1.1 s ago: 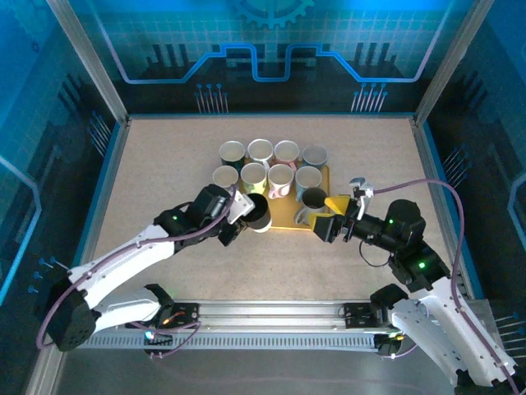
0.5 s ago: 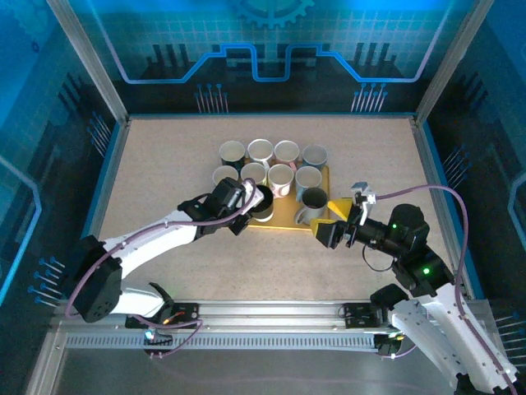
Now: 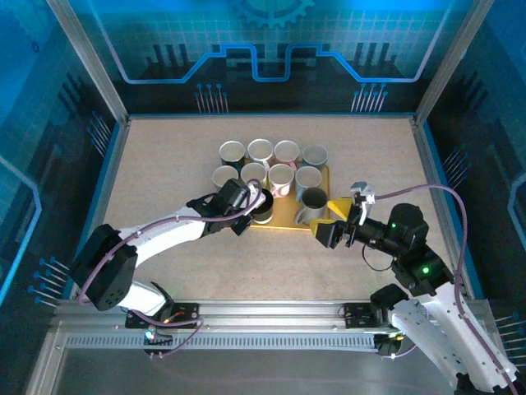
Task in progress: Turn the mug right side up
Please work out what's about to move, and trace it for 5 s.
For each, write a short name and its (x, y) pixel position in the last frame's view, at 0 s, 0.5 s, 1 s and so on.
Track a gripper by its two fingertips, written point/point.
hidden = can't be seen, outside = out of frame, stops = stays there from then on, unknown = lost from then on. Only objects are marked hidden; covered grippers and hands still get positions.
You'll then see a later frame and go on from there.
robot's left gripper: (246, 214)/(247, 215) (243, 211)/(249, 217) (240, 200)/(252, 210) (211, 175)/(240, 191) (145, 189)/(175, 181) (153, 193)/(181, 186) (164, 187)/(192, 183) (171, 184)/(198, 184) (166, 185)/(194, 183) (168, 185)/(196, 183) (172, 185)/(199, 185)
robot's right gripper: (312, 220)/(328, 204) (310, 219)/(326, 204) (310, 217)/(328, 202) (342, 194)/(374, 190) (348, 187)/(381, 183) (354, 196)/(383, 197) (345, 181)/(373, 180) (339, 185)/(367, 181) (344, 184)/(372, 182) stops

